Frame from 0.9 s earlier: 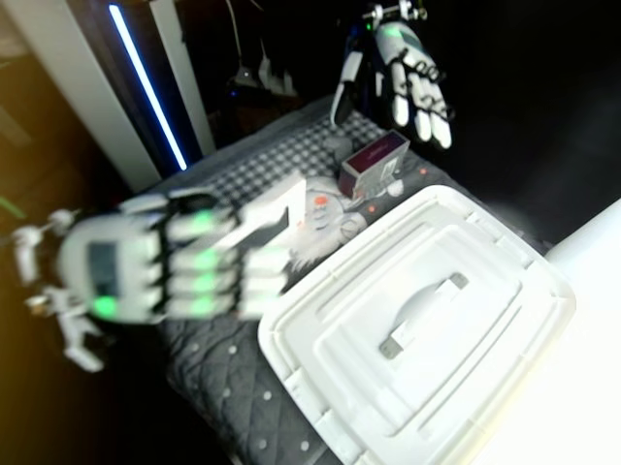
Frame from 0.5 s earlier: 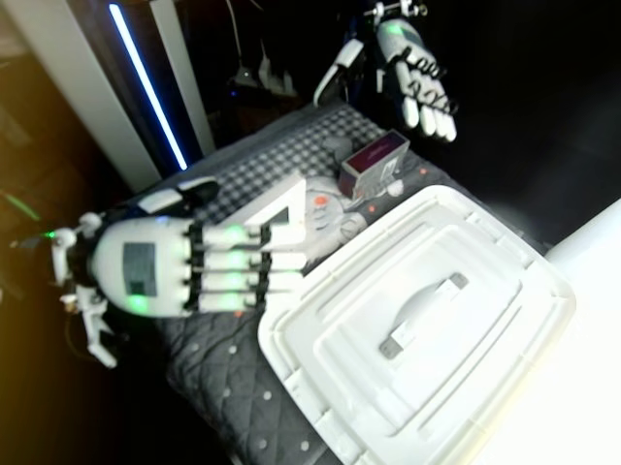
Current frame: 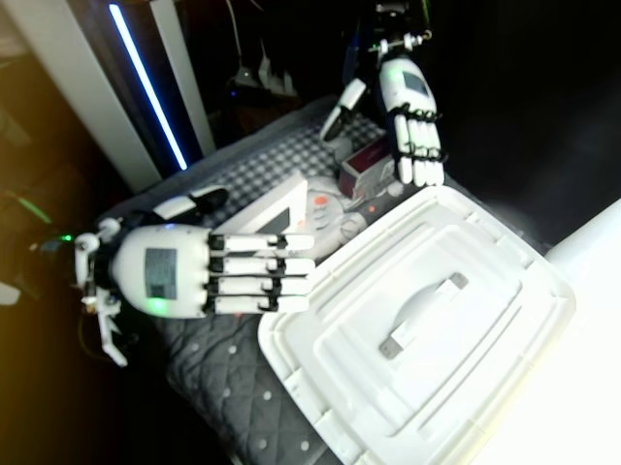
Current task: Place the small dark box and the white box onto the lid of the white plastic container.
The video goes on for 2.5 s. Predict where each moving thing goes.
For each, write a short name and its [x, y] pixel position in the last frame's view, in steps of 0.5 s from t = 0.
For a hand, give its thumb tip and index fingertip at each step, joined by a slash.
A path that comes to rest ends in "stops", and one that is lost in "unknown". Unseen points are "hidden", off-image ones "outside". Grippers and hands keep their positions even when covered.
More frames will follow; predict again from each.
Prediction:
small dark maroon box: [374, 166] [372, 166] [370, 158] [382, 169] [416, 208] [449, 247]
flat white box: [261, 226] [259, 220] [266, 214] [287, 233] [328, 289] [368, 344]
left robot hand: [227, 194]/[313, 241] [219, 222]/[273, 233] [224, 222]/[279, 233] [239, 226]/[304, 236] [269, 234]/[358, 244] [299, 242]/[412, 252]
right robot hand: [324, 139]/[407, 182] [353, 151]/[376, 192] [361, 139]/[374, 177] [372, 139]/[392, 175] [389, 156]/[441, 195] [405, 174]/[490, 215]

